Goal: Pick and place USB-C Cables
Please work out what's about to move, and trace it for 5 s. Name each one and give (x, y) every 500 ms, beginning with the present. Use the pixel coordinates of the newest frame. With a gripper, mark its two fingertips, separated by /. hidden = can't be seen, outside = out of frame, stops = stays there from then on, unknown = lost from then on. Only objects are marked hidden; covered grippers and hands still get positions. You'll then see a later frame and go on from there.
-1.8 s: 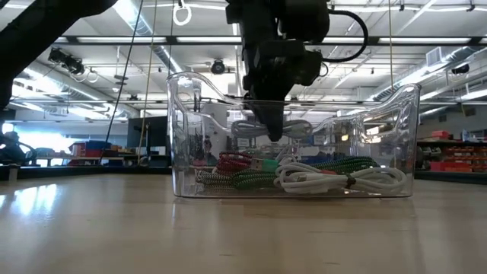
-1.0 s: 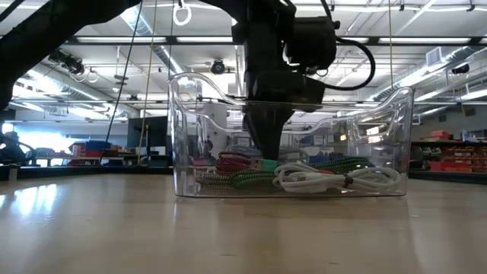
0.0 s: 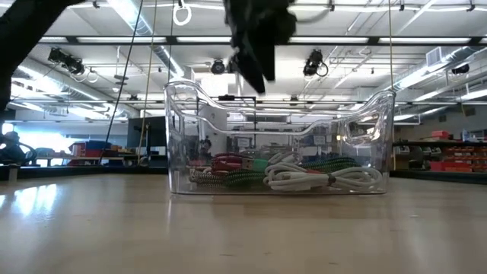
grey coiled cable: (268, 161) (268, 161) (268, 161) (268, 161) (268, 161) (259, 161) stops
clear plastic bin: (279, 145) (279, 145) (279, 145) (279, 145) (279, 145) (264, 147) (260, 148) stops
white coiled cable: (323, 178) (323, 178) (323, 178) (323, 178) (323, 178) (304, 176) (296, 175) (293, 175) stops
robot's left gripper: (263, 99)/(272, 87) outside outside outside outside outside outside outside outside stops
robot's right gripper: outside outside (295, 73)/(293, 79) (283, 103)/(279, 108) (268, 130)/(265, 133) (262, 140)/(262, 140) stops

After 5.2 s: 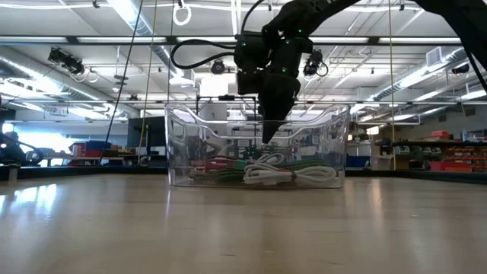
clear plastic bin: (257, 150) (260, 148) (265, 149) stops
white coiled cable: (290, 174) (295, 175) (300, 175) stops
robot's right gripper: (265, 142)/(265, 142) (265, 139)/(264, 139) (274, 139)/(273, 140) (262, 126)/(260, 129) (252, 115)/(252, 115) (248, 116)/(248, 117) (256, 138)/(256, 138) (250, 135)/(250, 135) (245, 119)/(245, 119) (257, 12)/(257, 12) outside

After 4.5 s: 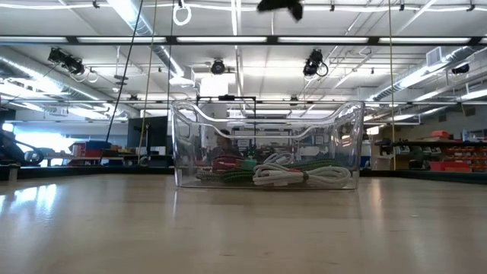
robot's left gripper: outside outside outside (111, 19)/outside (119, 50)/(115, 30) (114, 42)/(107, 28) (126, 52)/(126, 52) (126, 52)/(126, 52) (118, 42)/(118, 41) (116, 47)/(116, 46) (117, 54)/(117, 52)
robot's right gripper: (257, 12)/(257, 12) outside outside outside outside outside outside outside outside (405, 34)/(403, 36) (405, 12)/(403, 14)

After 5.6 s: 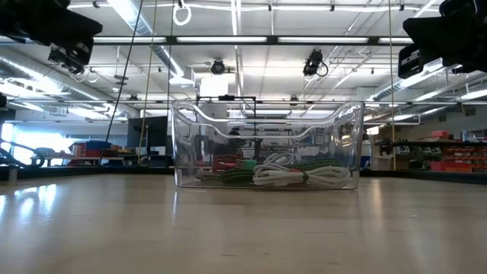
robot's left gripper: (103, 32)/(101, 30) (106, 48)/(104, 46) stops
robot's right gripper: (406, 26)/(404, 27) (404, 42)/(403, 43) (403, 54)/(402, 55) (390, 72)/(390, 73) stops

